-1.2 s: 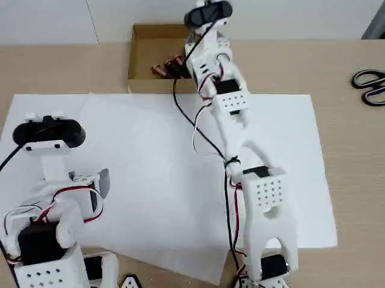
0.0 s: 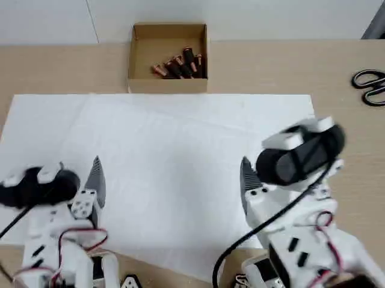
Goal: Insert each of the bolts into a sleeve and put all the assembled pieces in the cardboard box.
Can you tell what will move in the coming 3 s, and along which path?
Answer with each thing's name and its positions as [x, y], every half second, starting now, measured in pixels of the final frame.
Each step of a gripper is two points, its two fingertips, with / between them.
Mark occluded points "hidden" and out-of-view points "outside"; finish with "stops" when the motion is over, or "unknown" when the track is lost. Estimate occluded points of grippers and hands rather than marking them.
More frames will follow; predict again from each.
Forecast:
left gripper: [61, 163]/[97, 156] [80, 168]/[112, 164] [98, 184]/[128, 183] [99, 186]/[128, 185] stops
right gripper: [244, 157]/[282, 151] [233, 162]/[263, 158] [217, 179]/[245, 173] stops

